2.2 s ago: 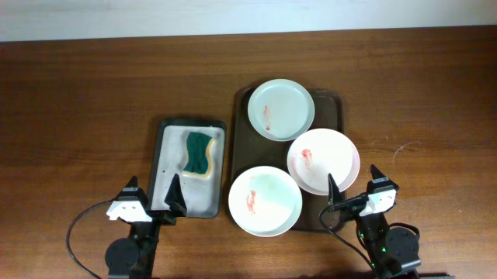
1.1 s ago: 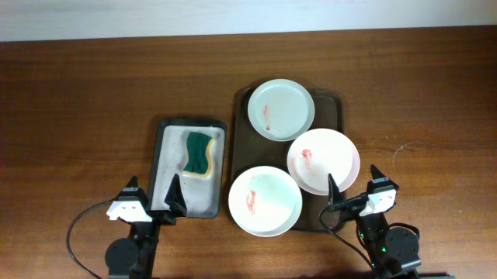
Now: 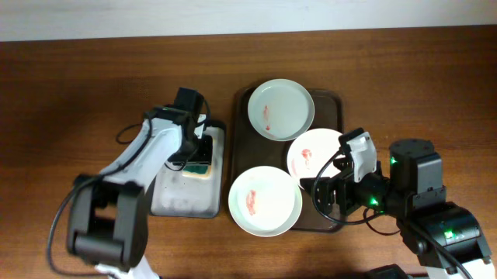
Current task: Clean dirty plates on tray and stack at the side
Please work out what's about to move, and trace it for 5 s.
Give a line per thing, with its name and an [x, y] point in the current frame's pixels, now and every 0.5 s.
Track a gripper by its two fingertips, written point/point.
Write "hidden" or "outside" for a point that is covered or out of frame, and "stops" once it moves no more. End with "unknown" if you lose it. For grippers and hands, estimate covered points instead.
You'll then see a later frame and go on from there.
green and yellow sponge: [198, 158] [198, 161] [193, 161] [211, 175] [237, 180] [262, 183] [272, 176] [253, 184] [205, 180] [192, 178] [188, 178]
white plate: [265, 201] [265, 201] [265, 201] [266, 199] [268, 194] [270, 188] [272, 180] [268, 187] [272, 188] [276, 179] [280, 167]
pink plate: [323, 161] [323, 161] [323, 161] [326, 159] [330, 156] [335, 153] stops
robot's left gripper: [191, 158]/[208, 158] [182, 156]/[205, 154] [190, 154]/[190, 154] [210, 155]/[210, 155] [250, 169]/[250, 169] [259, 172]/[259, 172] [278, 161]/[278, 161] [247, 176]/[247, 176] [197, 159]/[197, 159] [185, 168]/[207, 168] [168, 169]/[210, 168]
robot's right gripper: [302, 182]/[333, 163] [303, 186]/[333, 168] [300, 187]/[330, 172] [296, 202]/[307, 202] [304, 188]/[304, 188] [303, 187]/[303, 187] [304, 187]/[304, 187] [300, 187]/[300, 187] [306, 190]/[306, 190] [317, 191]/[317, 191] [321, 168]/[321, 168]

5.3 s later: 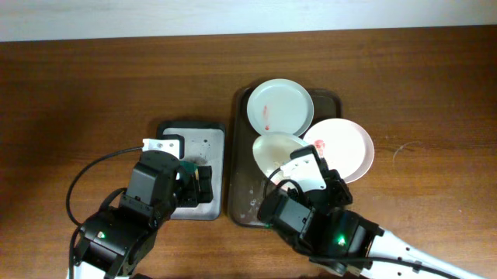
green and yellow sponge: [186, 178] [186, 180] [187, 184] [193, 183] [220, 186] [247, 190] [267, 194] [250, 186] [217, 172] [189, 179] [191, 184]
white plate: [283, 160] [280, 155] [288, 171] [280, 176] [277, 180] [274, 183] [272, 186] [269, 183] [266, 180] [270, 176] [279, 166]
robot's left gripper: [167, 170]/[210, 169] [164, 174]/[207, 173] [165, 180]/[186, 175] [192, 180]/[192, 180] [243, 165]/[243, 165] [252, 185]/[252, 185] [277, 193]/[277, 193] [248, 183]/[248, 183] [214, 165]/[214, 165] [174, 178]/[204, 173] [180, 165]/[217, 162]
robot's right gripper: [322, 161]/[323, 161] [316, 159]/[317, 159] [328, 170]/[328, 170] [321, 174]/[321, 174] [303, 184]/[304, 184] [305, 187]/[305, 187] [309, 185]/[310, 185] [311, 188]/[311, 188] [298, 182]/[310, 181] [296, 181]/[301, 181] [320, 162]/[320, 162]

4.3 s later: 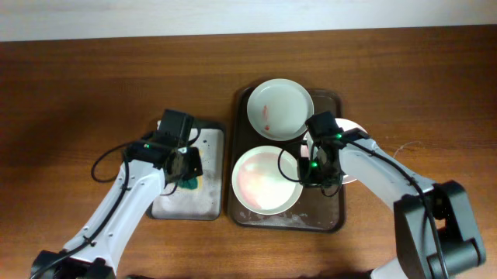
white plate: [267, 180] [275, 170] [281, 162] [285, 157] [288, 151] [290, 154] [322, 146] [389, 154] [418, 157] stops
pink plate: [336, 151] [337, 151] [338, 151] [338, 151] [338, 151] [338, 151] [338, 151] [338, 151] [337, 148] [309, 168] [288, 185]
robot's left gripper: [186, 166]/[189, 165] [183, 173]/[218, 168] [181, 162]/[217, 159] [181, 162]/[217, 159] [181, 162]/[217, 159] [181, 162]/[217, 159] [181, 162]/[217, 159] [181, 162]/[217, 159] [181, 162]/[217, 159] [181, 162]/[217, 159] [178, 168]/[214, 165]
robot's right gripper: [301, 183]/[307, 183] [304, 178]/[304, 178] [334, 152]/[334, 152] [321, 155]/[321, 155] [324, 154]/[324, 154] [333, 152]/[333, 152] [358, 151]/[359, 151] [442, 177]/[445, 183] [366, 142]/[384, 148] [357, 168]/[357, 168] [312, 174]/[329, 174]

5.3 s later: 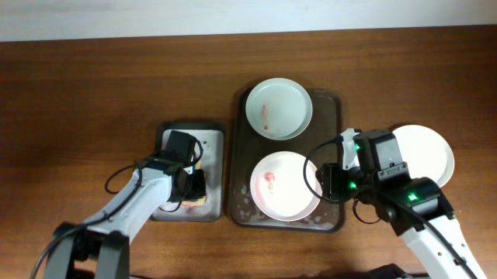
green and yellow sponge: [193, 186] [194, 185] [210, 186] [252, 184] [265, 181] [276, 178] [273, 178] [238, 180] [198, 182] [189, 182] [189, 182]
pink plate: [286, 186] [286, 186] [285, 185] [285, 183] [281, 183] [279, 181] [277, 179] [278, 178] [289, 174] [289, 165] [289, 157]
robot's left gripper: [185, 189]/[201, 187] [182, 174]/[203, 172] [194, 179]/[194, 179] [242, 163]/[242, 163] [285, 173]/[285, 173] [261, 162]/[261, 162] [286, 184]/[286, 184] [247, 170]/[247, 170] [183, 166]/[184, 166] [164, 172]/[198, 168] [164, 172]/[198, 168]
robot's right gripper: [317, 174]/[334, 173] [315, 175]/[332, 174] [322, 177]/[334, 177] [319, 186]/[319, 186] [316, 184]/[316, 184] [310, 185]/[310, 185] [312, 185]/[312, 185] [308, 185]/[308, 185] [332, 170]/[332, 170] [315, 165]/[315, 165] [320, 156]/[320, 156]

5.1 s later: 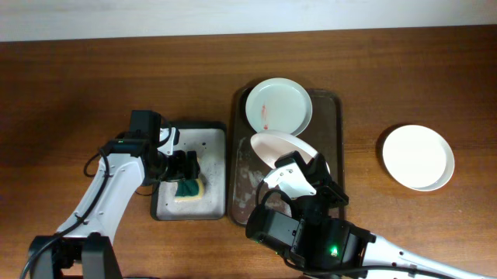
green and yellow sponge: [189, 182] [189, 182] [189, 182] [189, 182] [189, 182] [189, 182] [189, 182] [189, 182] [191, 182] [212, 182] [290, 177]
pink plate: [290, 155] [290, 156] [291, 158] [292, 160] [425, 140] [426, 154] stops
pale green plate: [279, 109] [279, 109] [279, 109] [279, 109] [279, 109] [279, 109] [279, 116] [294, 161] [286, 174] [286, 174] [289, 170]
robot's left gripper: [164, 172]/[198, 168] [164, 172]/[198, 168] [164, 172]/[198, 168] [164, 172]/[198, 168] [164, 172]/[198, 168] [164, 172]/[198, 168] [164, 172]/[198, 168] [164, 172]/[198, 168] [183, 178]/[202, 178] [204, 164]/[204, 164] [291, 175]/[291, 175]
robot's right gripper: [320, 156]/[320, 156] [320, 156]/[320, 156] [318, 154]/[318, 154] [328, 155]/[328, 155] [449, 167]/[449, 167] [328, 112]/[352, 115] [309, 111]/[309, 111] [323, 169]/[323, 169] [312, 163]/[348, 161] [312, 170]/[334, 170] [318, 174]/[318, 174]

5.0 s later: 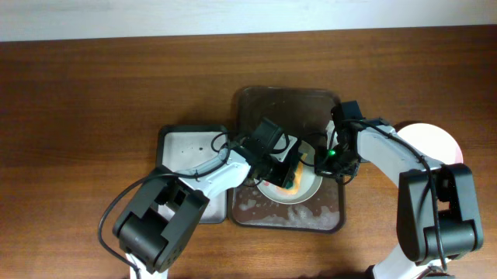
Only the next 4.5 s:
green and yellow sponge: [290, 177] [280, 165] [270, 153] [244, 142] [214, 168] [205, 188] stops
pale green plate: [289, 170] [287, 168] [285, 165] [291, 169] [295, 170] [295, 161] [297, 149] [297, 149] [311, 142] [325, 135]
robot's left gripper: [291, 175]/[291, 175] [265, 157]/[266, 157] [283, 153]/[284, 153] [255, 154]/[255, 154] [200, 174]/[203, 174] [174, 166]/[213, 168] stops
robot's right gripper: [318, 174]/[318, 174] [316, 175]/[316, 175] [316, 173]/[317, 173] [317, 178]/[318, 178] [332, 171]/[332, 171] [327, 165]/[327, 165] [328, 151]/[329, 150] [328, 151]/[329, 151] [329, 150]/[329, 150] [355, 147]/[355, 147]

